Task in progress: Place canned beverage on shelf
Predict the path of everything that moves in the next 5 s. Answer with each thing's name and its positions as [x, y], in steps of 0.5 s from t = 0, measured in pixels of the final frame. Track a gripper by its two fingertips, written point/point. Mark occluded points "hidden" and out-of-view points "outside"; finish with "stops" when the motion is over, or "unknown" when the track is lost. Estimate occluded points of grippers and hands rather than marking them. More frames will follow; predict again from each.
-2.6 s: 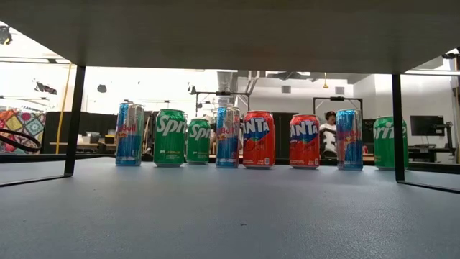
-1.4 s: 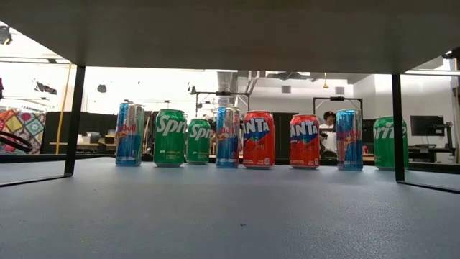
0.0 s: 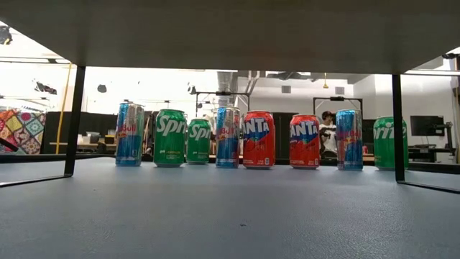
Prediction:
black robot gripper: outside outside outside outside outside outside [301, 82]/[299, 88] [301, 109]/[299, 112] [302, 135]/[299, 136] outside outside

